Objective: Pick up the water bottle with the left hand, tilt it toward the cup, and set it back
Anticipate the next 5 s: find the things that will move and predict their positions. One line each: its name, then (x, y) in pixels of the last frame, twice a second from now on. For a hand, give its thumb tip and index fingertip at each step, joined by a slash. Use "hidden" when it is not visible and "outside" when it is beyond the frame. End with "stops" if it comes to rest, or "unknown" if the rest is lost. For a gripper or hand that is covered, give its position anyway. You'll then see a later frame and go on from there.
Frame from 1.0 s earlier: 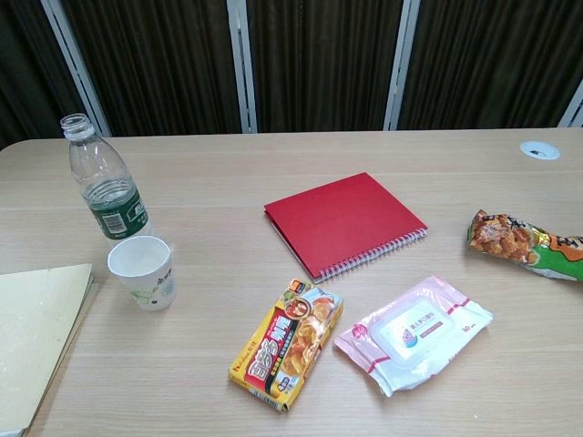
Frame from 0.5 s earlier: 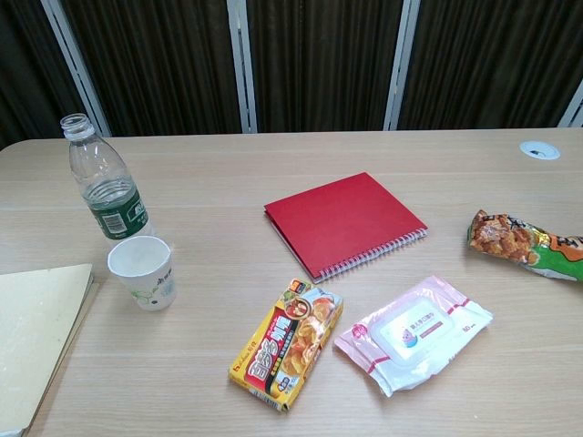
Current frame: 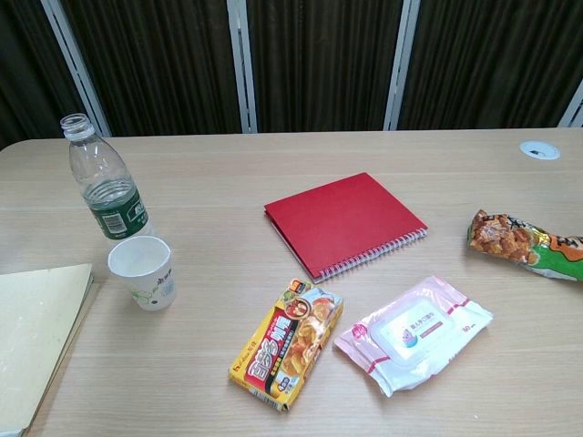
clear water bottle with green label: (108, 188) (108, 188) (108, 188) (109, 187) (114, 184) (119, 178) (108, 165) (71, 169) (39, 196) (39, 201) (52, 198)
left robot hand: outside (65, 218)/(63, 142) (116, 220)/(117, 150) (136, 218)/(138, 154) (143, 208)/(148, 160) (144, 195)/(153, 173) (135, 179)/(141, 163) (96, 186)/(107, 165) (58, 219)/(72, 182) (54, 228)/(67, 172) (65, 227)/(90, 176)

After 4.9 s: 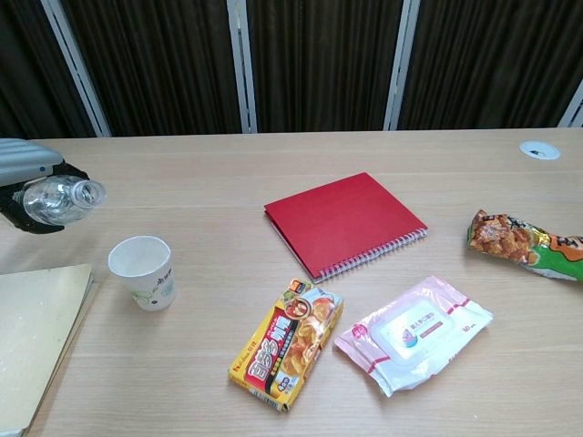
clear water bottle with green label: (51, 198) (58, 196) (64, 197) (66, 196) (64, 194) (63, 190) (66, 171) (88, 157) (110, 164) (117, 180) (114, 185)
left robot hand: (64, 228)/(88, 177) (68, 224)/(97, 175) (71, 225)/(105, 178) (70, 223)/(107, 177) (66, 220)/(106, 174) (70, 217)/(103, 168) (86, 197)/(102, 157) (113, 171)/(121, 151) (135, 175)/(140, 158) (143, 193)/(147, 166) (135, 200)/(141, 150)

